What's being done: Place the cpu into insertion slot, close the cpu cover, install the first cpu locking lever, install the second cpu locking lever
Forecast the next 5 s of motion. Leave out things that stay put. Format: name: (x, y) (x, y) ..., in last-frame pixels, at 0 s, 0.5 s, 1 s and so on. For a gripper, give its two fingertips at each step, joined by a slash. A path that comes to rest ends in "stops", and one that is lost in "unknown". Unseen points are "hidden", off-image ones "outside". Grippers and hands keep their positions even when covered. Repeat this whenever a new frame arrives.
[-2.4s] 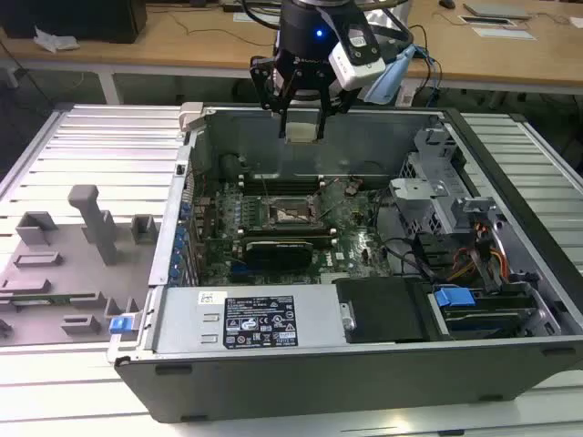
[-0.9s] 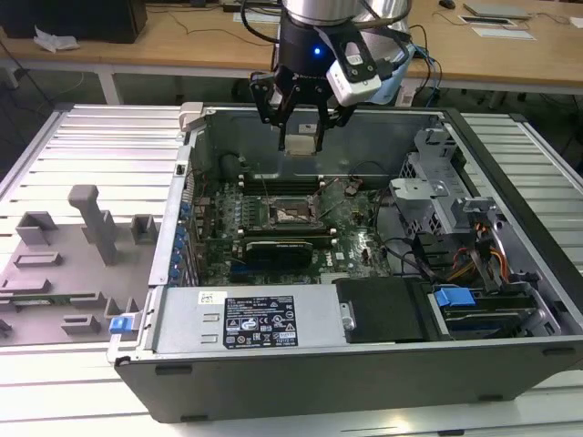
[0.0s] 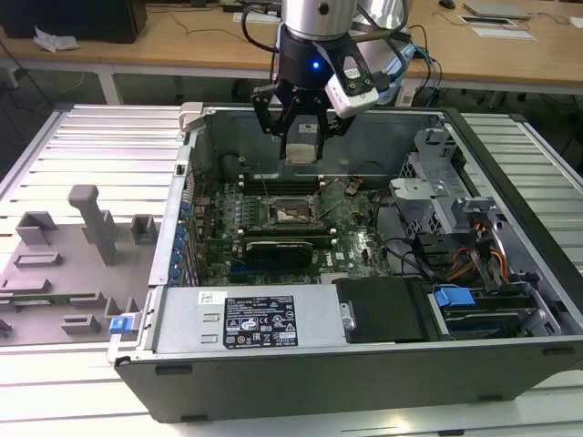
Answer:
silver square CPU: (301, 155) (300, 159) (300, 162) (300, 164) (301, 166) (301, 168) (301, 169) stops
gripper: (316, 157)/(286, 157) (317, 160)/(287, 160) (315, 165)/(286, 164) (316, 168)/(286, 165) (316, 170)/(287, 166) (317, 173)/(289, 166) (317, 175)/(290, 166) (317, 178)/(292, 166) (316, 180)/(293, 167) stops

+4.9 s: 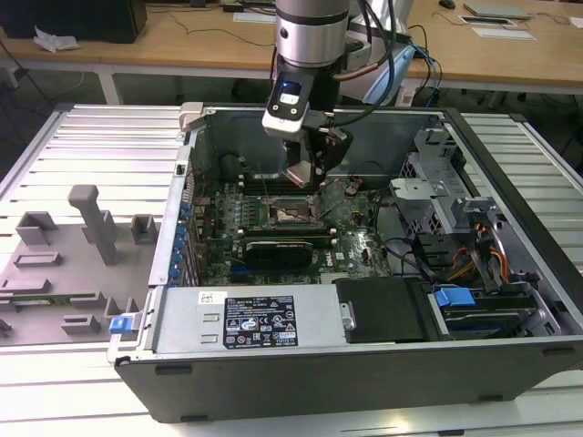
silver square CPU: (301, 174) (301, 175) (301, 175) (302, 176) (302, 178) (302, 179) (302, 182) (301, 185) (299, 189) (298, 193) (298, 197)
gripper: (315, 183)/(295, 168) (315, 184)/(296, 168) (314, 184)/(297, 168) (313, 186)/(299, 169) (311, 188)/(300, 170) (310, 190)/(302, 171) (308, 192)/(303, 173) (305, 196)/(302, 177) (303, 201)/(300, 182) (303, 204)/(299, 185) (302, 208)/(298, 189)

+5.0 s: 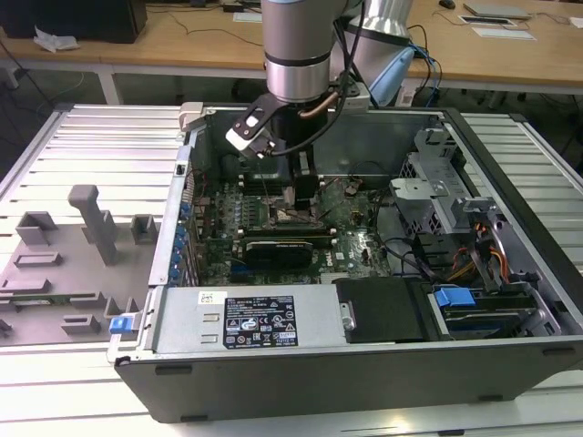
silver square CPU: (298, 197) (297, 199) (297, 201) (297, 203) (297, 204) (296, 205) (295, 206) stops
gripper: (302, 208)/(298, 189) (301, 210)/(298, 192) (300, 210)/(298, 192) (299, 213)/(297, 194) (298, 214)/(296, 196) (298, 215)/(295, 196) (297, 216)/(294, 198) (296, 217)/(293, 199) stops

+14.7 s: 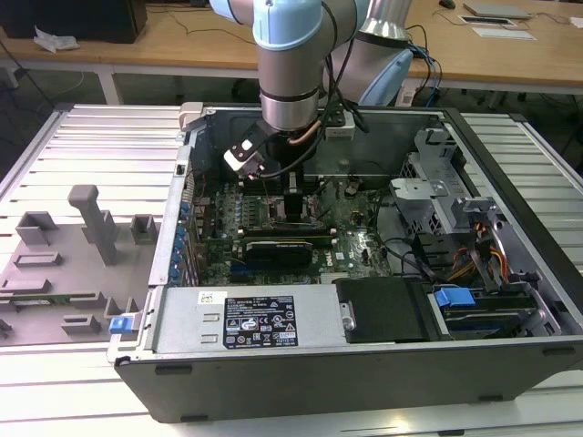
gripper: (294, 220)/(293, 199) (294, 220)/(293, 199) (294, 218)/(293, 196) (294, 214)/(293, 202) (294, 209)/(294, 207) (294, 208)/(294, 207) (294, 203)/(294, 203) (295, 201)/(295, 201) (296, 196)/(296, 195) (297, 187)/(297, 187) (297, 186)/(297, 185)

